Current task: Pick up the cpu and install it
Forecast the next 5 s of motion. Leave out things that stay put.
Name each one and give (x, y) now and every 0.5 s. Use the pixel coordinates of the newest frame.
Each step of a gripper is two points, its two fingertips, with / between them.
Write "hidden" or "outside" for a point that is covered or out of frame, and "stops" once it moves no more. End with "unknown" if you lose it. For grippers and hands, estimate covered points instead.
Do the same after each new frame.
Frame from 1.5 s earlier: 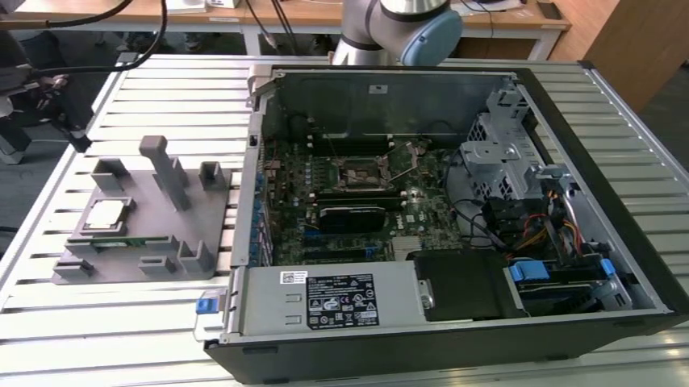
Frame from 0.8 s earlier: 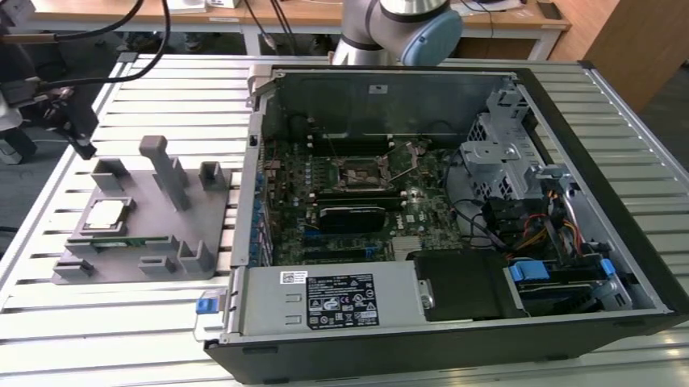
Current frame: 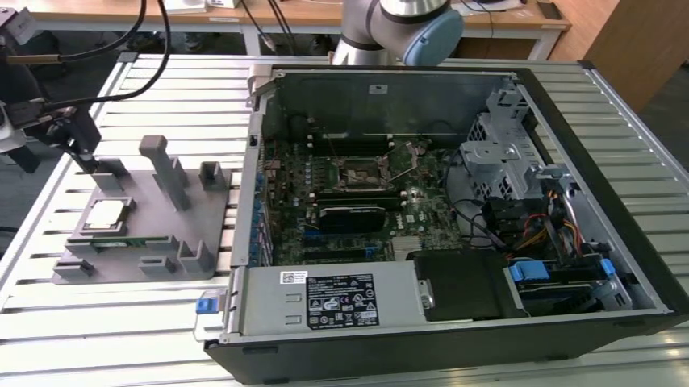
gripper: (95, 174)/(43, 173) (99, 178)/(48, 177) (102, 181)/(52, 180) (105, 185)/(55, 184) (109, 189)/(60, 188) (112, 192)/(64, 191) (115, 196)/(68, 195) (118, 200)/(71, 199) (120, 203)/(74, 202) (122, 205)/(76, 204) (124, 208)/(79, 207)

